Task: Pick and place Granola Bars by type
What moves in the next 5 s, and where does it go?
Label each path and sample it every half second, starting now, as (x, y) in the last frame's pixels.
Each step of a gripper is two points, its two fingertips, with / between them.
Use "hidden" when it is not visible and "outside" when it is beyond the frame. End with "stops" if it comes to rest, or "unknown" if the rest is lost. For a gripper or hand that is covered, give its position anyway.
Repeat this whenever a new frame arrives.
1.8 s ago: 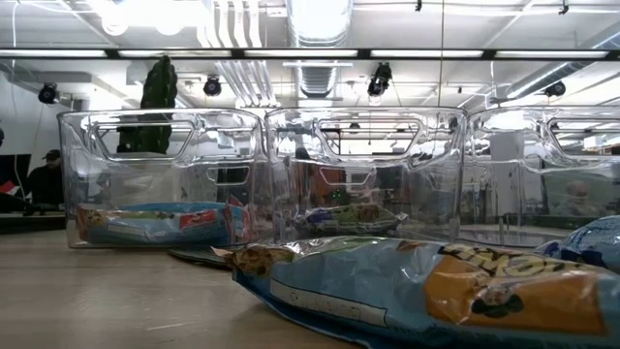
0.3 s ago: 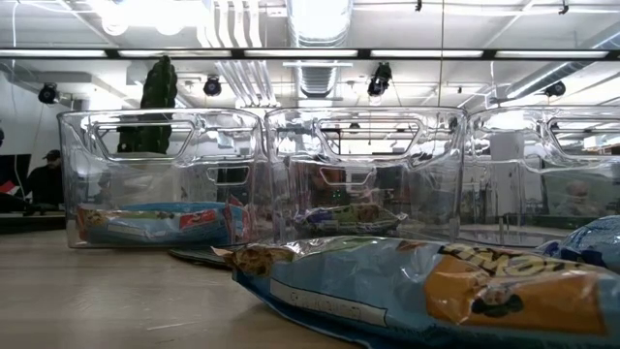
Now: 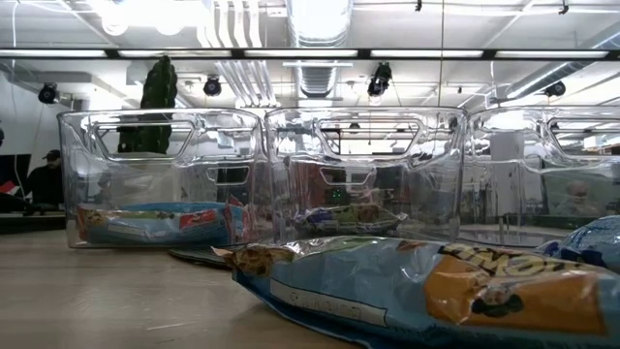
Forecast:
robot's right gripper: outside outside outside outside outside outside (539, 64)/(458, 73) outside/(543, 150) outside/(570, 270) outside/(594, 339) outside

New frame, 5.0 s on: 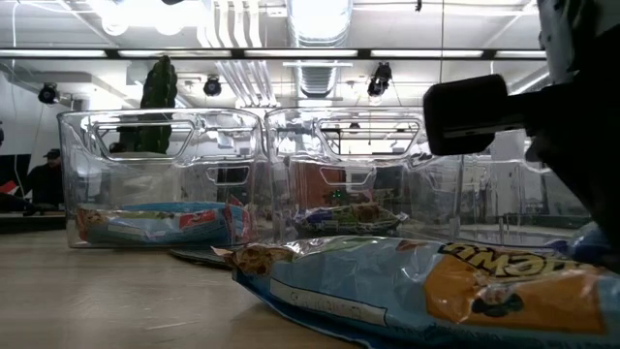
purple and green granola bar: (598, 246) (562, 26) (402, 3) (331, 64) (337, 83) (345, 119) (354, 217) (354, 221) stops
robot's right gripper: outside (558, 70)/(538, 73) (370, 1)/(366, 5) (333, 104)/(333, 105) (354, 142)/(353, 143) (350, 139)/(350, 142) (349, 138)/(352, 145) (333, 98)/(333, 103) outside outside outside

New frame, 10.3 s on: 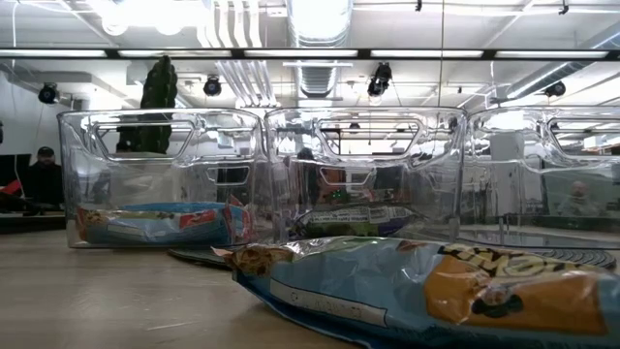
robot's left gripper: outside outside outside outside outside (125, 29)/(32, 22) (202, 16)/(167, 17) (169, 11)/outside outside outside outside

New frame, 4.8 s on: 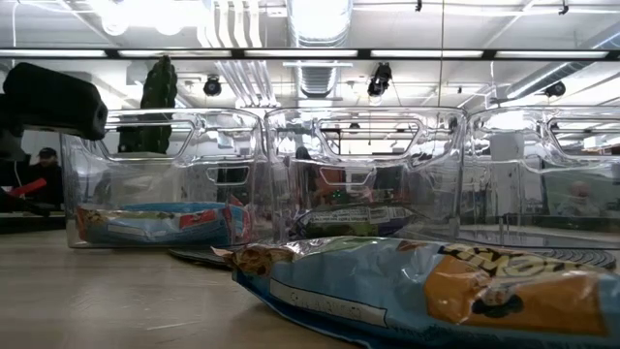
blue granola bar: hidden hidden hidden hidden (327, 2) (428, 18) (492, 85) (490, 133) (489, 182) (487, 220) (487, 220)
robot's left gripper: outside outside outside outside outside (419, 29)/(420, 27) (476, 93)/(477, 92) (463, 148)/(467, 146) (463, 113)/(473, 106) outside outside

